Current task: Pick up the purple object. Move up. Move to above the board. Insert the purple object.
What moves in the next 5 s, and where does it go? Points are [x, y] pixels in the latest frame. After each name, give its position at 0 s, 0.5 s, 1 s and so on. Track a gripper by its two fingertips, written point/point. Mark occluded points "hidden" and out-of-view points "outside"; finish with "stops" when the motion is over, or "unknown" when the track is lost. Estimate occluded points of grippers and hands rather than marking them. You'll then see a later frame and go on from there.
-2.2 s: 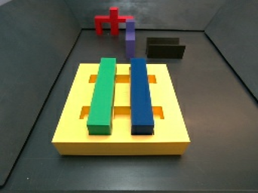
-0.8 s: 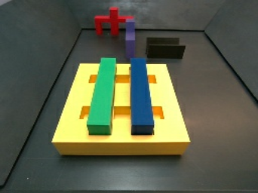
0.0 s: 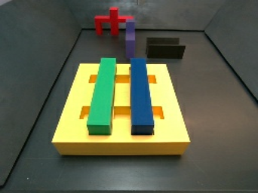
purple three-legged block: [130, 39] [130, 39] [130, 39] [130, 39] [130, 39] [130, 39] [129, 39] [129, 39] [129, 22] [129, 7] [133, 5]
robot gripper: [138, 5]/[135, 0] [138, 12]/[135, 5] [138, 19]/[135, 11] [134, 26]/[133, 16] [130, 31]/[131, 22] [130, 28]/[130, 24] [129, 29]/[129, 24] [129, 29]/[129, 24] outside outside outside

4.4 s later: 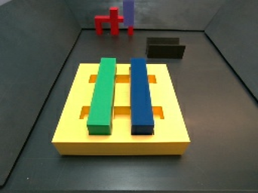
purple three-legged block: [129, 7] [132, 6] [136, 4] [140, 2] [132, 1] [124, 1] [121, 6] [120, 31] [119, 62] [118, 78] [118, 82]
robot gripper: outside outside outside outside outside outside outside outside [130, 61]/[102, 62] [130, 64]/[102, 65] [130, 70]/[102, 71]

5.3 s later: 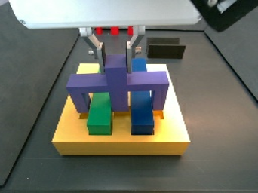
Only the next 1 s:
purple three-legged block: [118, 85] [119, 91] [121, 97]
robot gripper: [129, 73]/[102, 74] [131, 79]/[105, 80] [133, 86]/[108, 86]

